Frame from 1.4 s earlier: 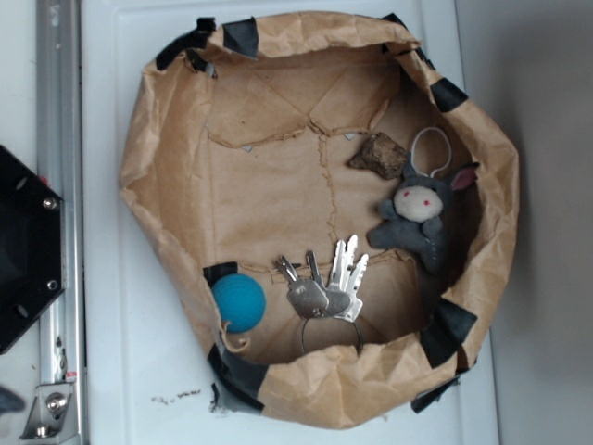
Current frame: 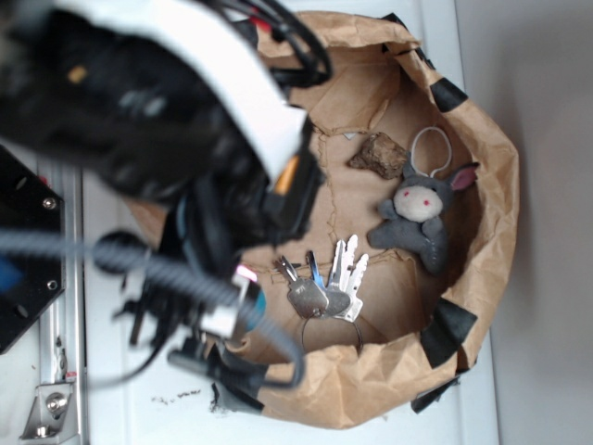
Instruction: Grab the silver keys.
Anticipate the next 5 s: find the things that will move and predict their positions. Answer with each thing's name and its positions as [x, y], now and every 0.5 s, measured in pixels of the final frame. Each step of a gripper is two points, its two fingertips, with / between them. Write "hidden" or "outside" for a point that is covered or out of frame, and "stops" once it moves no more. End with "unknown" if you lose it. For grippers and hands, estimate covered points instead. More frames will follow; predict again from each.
black robot gripper: [208, 162]/[273, 190] [266, 171]/[331, 190] [298, 190]/[363, 204] [285, 221]/[348, 239] [278, 227]/[340, 246] [299, 234]/[358, 260] [320, 241]/[375, 273] [297, 268]/[354, 297] [296, 273]/[354, 301] [297, 280]/[348, 307] [301, 290]/[338, 311]

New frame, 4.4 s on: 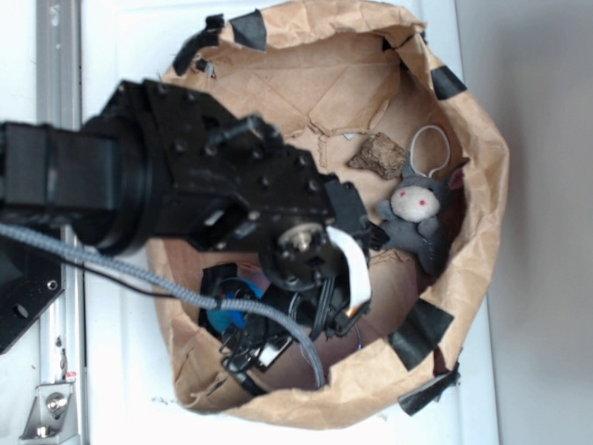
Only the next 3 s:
blue ball: [234, 307] [241, 305] [247, 302] [239, 298] [234, 299] [241, 306] [229, 300]
black robot gripper: [296, 278]/[350, 306] [300, 288]/[340, 310] [304, 297]/[330, 314] [294, 294]/[314, 308] [306, 255]/[325, 266] [357, 181]/[377, 186] [371, 153]/[391, 153]

